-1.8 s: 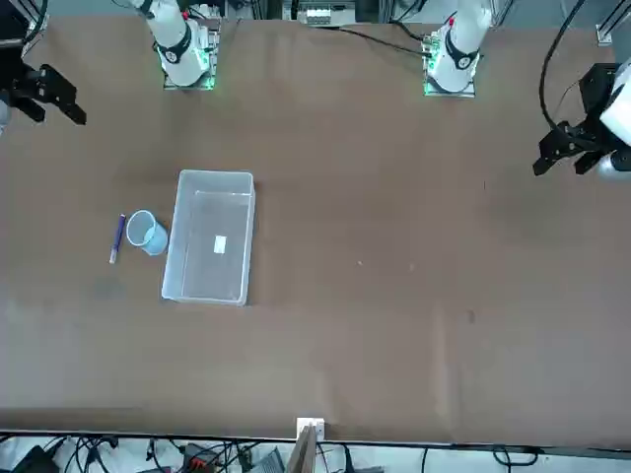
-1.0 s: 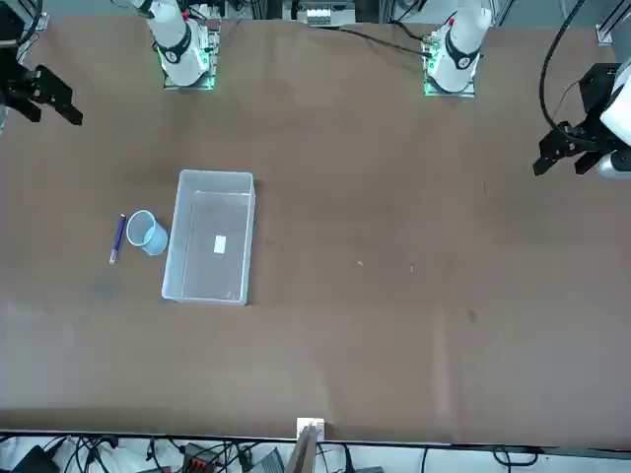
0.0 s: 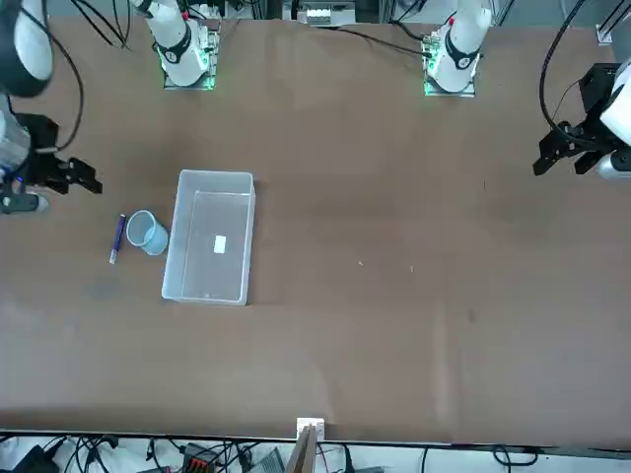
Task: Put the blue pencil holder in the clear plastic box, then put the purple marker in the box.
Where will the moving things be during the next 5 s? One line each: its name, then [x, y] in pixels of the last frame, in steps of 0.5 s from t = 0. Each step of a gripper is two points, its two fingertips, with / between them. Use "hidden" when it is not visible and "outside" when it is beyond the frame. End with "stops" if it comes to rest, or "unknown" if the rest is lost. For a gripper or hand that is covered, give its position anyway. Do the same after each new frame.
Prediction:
blue pencil holder: [147, 233] [147, 233] [147, 233] [147, 233] [147, 232] [146, 232] [146, 232] [134, 224] [131, 218] [166, 222] [201, 226]
left gripper: [101, 192]/[66, 193] [117, 209]/[86, 210] [129, 224]/[102, 225] [137, 233]/[111, 233] [139, 234]/[118, 234] [138, 233]/[124, 234] [137, 233]/[130, 234] [125, 225]/[118, 226] [121, 218]/[114, 219] [158, 223]/[150, 224] [194, 228]/[187, 229]

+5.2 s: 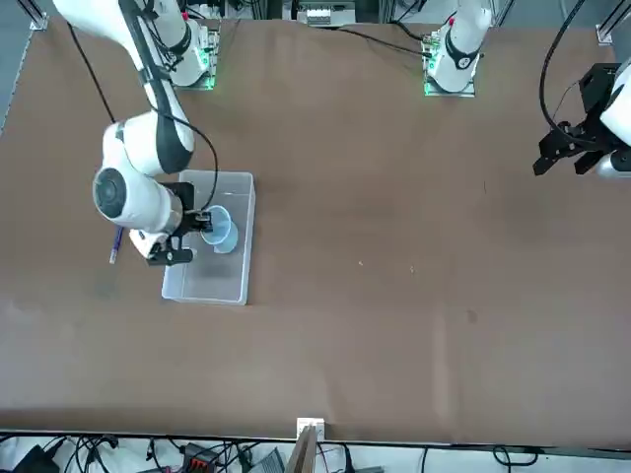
blue pencil holder: [219, 229] [224, 236] [227, 240] [228, 243] stops
left gripper: [212, 231]/[205, 232] [218, 237]/[211, 238] [220, 242]/[214, 243] [222, 244]/[216, 245] [223, 245]/[217, 246] [223, 246]/[217, 247] [226, 247]/[209, 248] [213, 241]/[185, 243] [137, 231]/[107, 231] [110, 239]/[83, 236] [120, 244]/[99, 241]

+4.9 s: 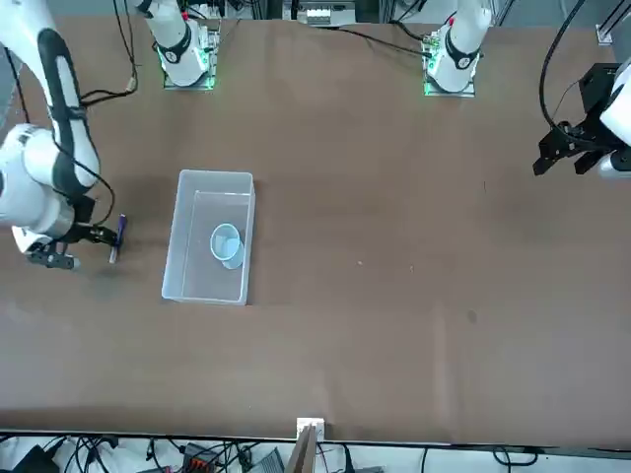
purple marker: [117, 238] [117, 238] [117, 238] [114, 238] [113, 238] [109, 238] [103, 234] [147, 229] [186, 226] [197, 233] [203, 237]
left gripper: [118, 245]/[97, 242] [123, 239]/[106, 237] [126, 240]/[114, 237] [120, 240]/[111, 237] [117, 240]/[109, 237] [114, 241]/[105, 238] [109, 236]/[100, 234] [152, 231]/[143, 229] [192, 228]/[183, 226] [203, 231]/[195, 229] [209, 233]/[200, 231]

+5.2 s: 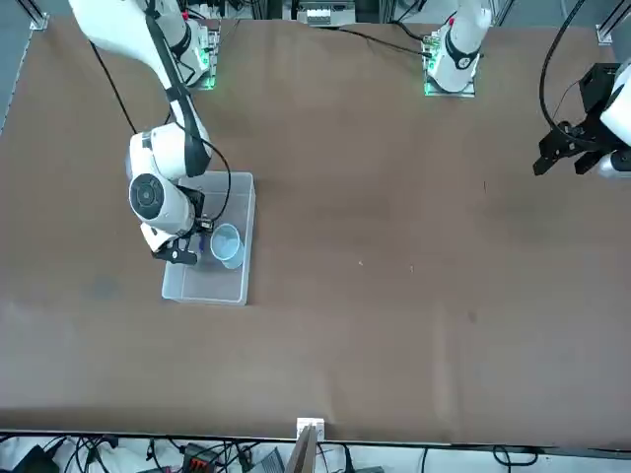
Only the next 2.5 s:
left gripper: [209, 234]/[200, 232] [181, 226]/[162, 224] [153, 219]/[123, 217] [125, 205]/[88, 202] [96, 183]/[58, 180] [68, 162]/[28, 159]

